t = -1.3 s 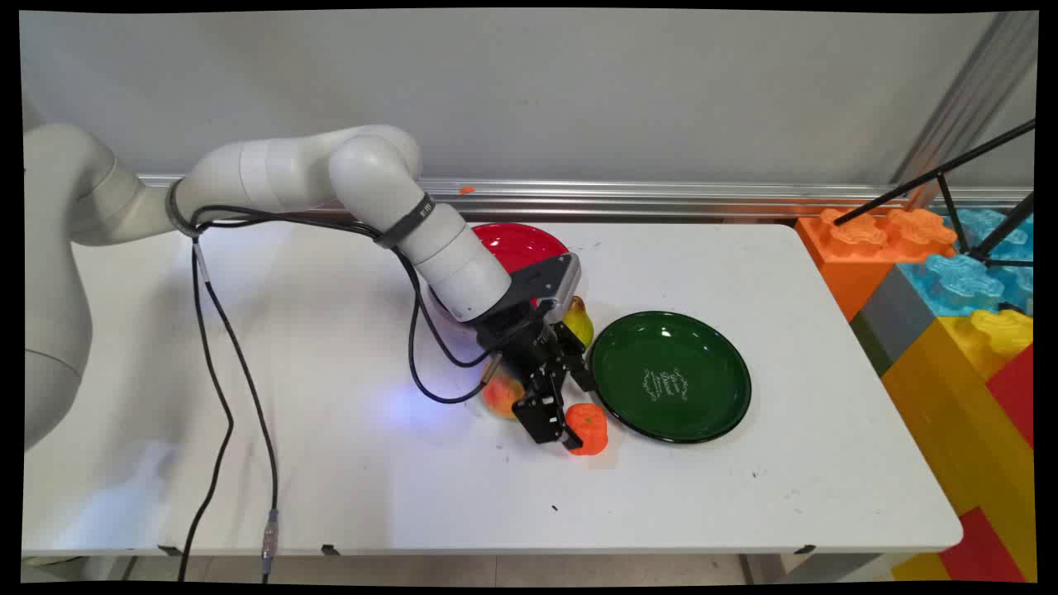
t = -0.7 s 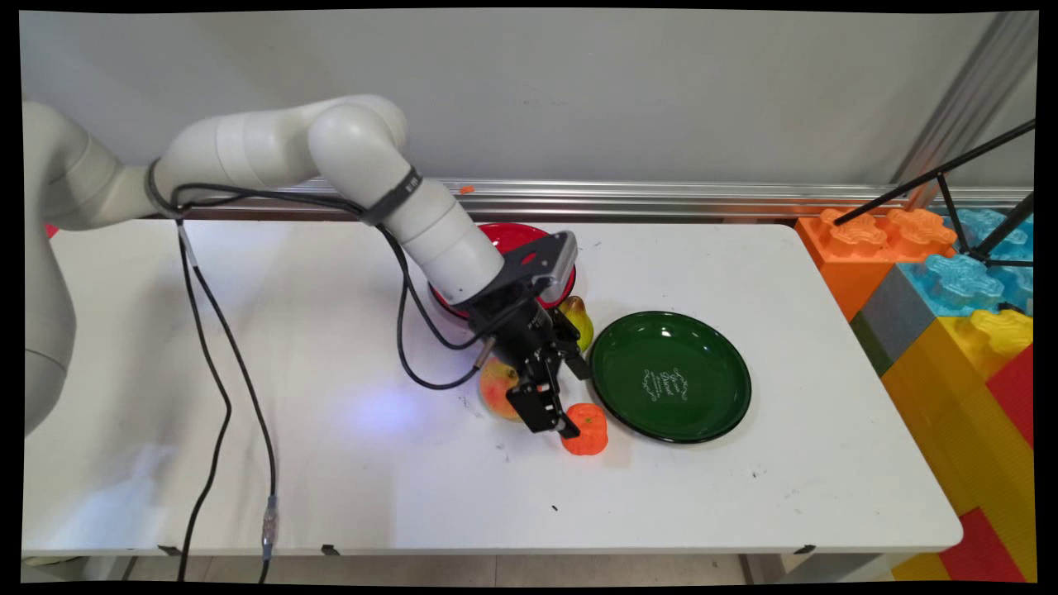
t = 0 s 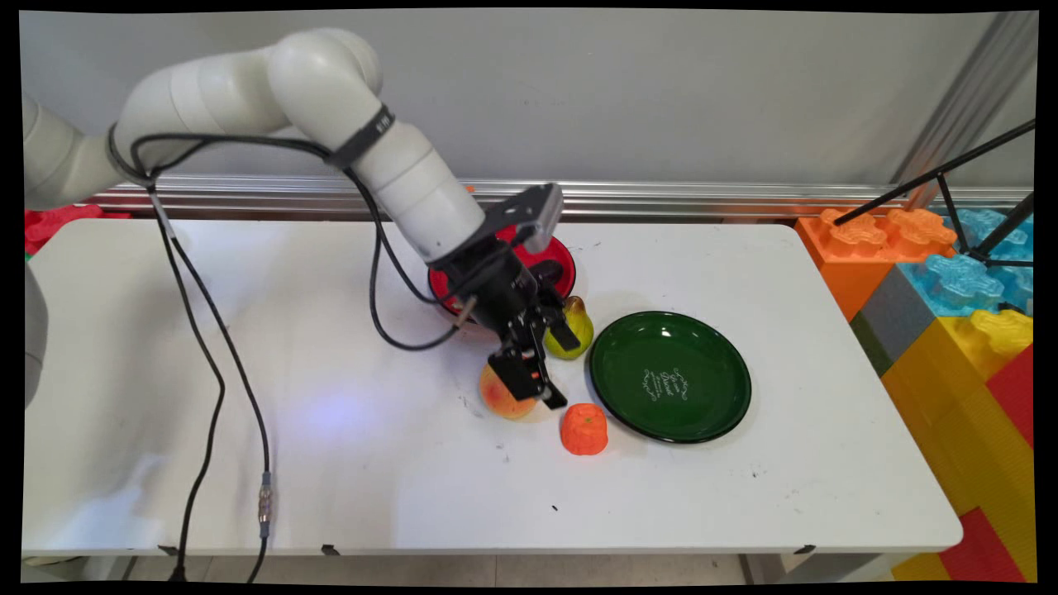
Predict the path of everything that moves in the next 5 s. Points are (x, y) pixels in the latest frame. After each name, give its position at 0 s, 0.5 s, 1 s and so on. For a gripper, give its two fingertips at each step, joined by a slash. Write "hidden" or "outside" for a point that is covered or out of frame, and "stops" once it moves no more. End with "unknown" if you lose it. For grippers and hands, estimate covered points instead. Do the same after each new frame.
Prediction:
purple eggplant: (514, 289) (514, 289) (514, 289) (514, 289) (514, 289) (514, 289) (514, 289) (514, 289) (512, 287) (512, 280) (512, 263)
black robot gripper: (559, 405)/(574, 345) (534, 338)/(546, 287) (506, 271)/(504, 235) (500, 262)/(496, 239) (507, 263)/(501, 248) (520, 272)/(512, 258) (525, 281)/(516, 265) (527, 289)/(517, 273) (523, 291)/(514, 276) (519, 283)/(512, 269) (519, 265)/(512, 252)

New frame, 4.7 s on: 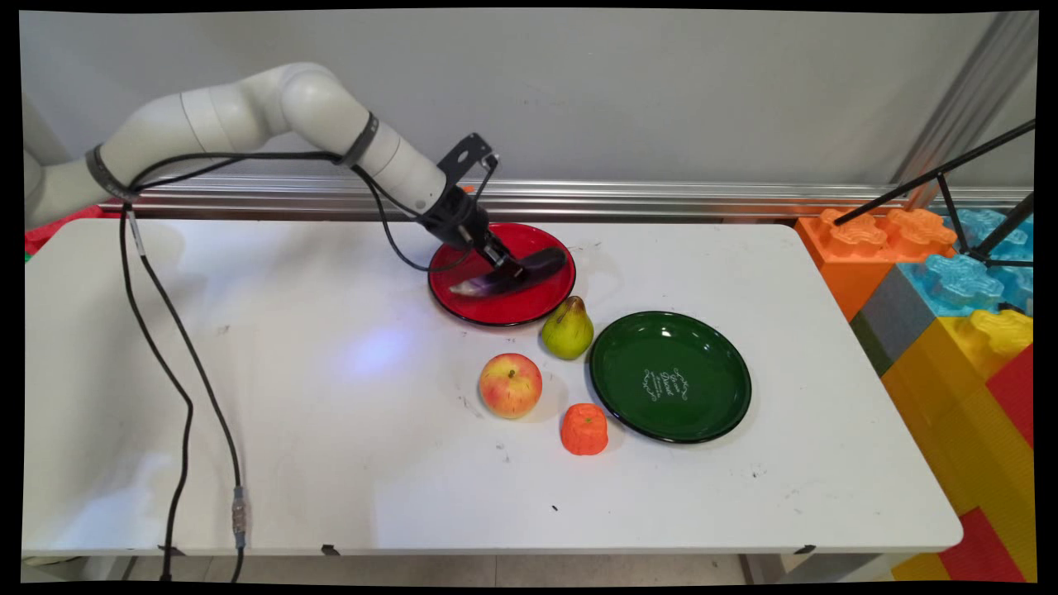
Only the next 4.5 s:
purple eggplant: (512, 276) (512, 252) (509, 246) (507, 270) (503, 314) (494, 375) (494, 426) (493, 453) (495, 463) (496, 466)
black robot gripper: (519, 278)/(512, 264) (519, 256)/(512, 242) (511, 248)/(509, 235) (506, 273)/(505, 258) (494, 316)/(498, 299) (484, 379)/(491, 362) (479, 431)/(488, 413) (474, 456)/(484, 439) (472, 467)/(488, 444) (471, 471)/(494, 440)

